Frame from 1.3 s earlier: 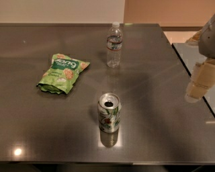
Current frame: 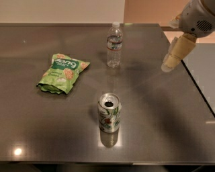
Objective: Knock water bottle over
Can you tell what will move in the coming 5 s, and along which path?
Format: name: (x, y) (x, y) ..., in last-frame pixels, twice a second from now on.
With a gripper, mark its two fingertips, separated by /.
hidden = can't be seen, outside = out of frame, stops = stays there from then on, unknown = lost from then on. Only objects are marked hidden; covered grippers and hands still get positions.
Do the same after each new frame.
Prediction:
clear plastic water bottle: (114, 46) (114, 46) (114, 46) (114, 46) (114, 46) (114, 46) (114, 46) (115, 44) (118, 42) (125, 42) (136, 47)
robot gripper with tan fingers: (166, 69)/(171, 24) (151, 62)/(158, 23) (138, 54)/(148, 22) (126, 51)/(135, 24) (118, 49)/(126, 26) (112, 48)/(119, 27) (110, 46)/(116, 29) (110, 44)/(113, 33) (113, 41)/(115, 33) (119, 41)/(121, 33) (129, 45)/(131, 37)

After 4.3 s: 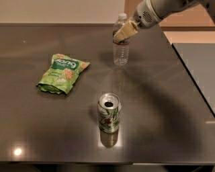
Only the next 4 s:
clear plastic water bottle: (121, 41) (132, 45) (143, 50) (143, 57) (139, 63) (136, 68) (132, 70) (131, 70) (133, 70)
robot gripper with tan fingers: (116, 39)/(118, 32) (126, 44)/(127, 36) (136, 48)/(137, 40) (136, 57)/(137, 49) (132, 64)/(133, 56) (128, 70)/(128, 61) (125, 73)/(125, 64) (124, 76)/(123, 63) (126, 82)/(124, 59)

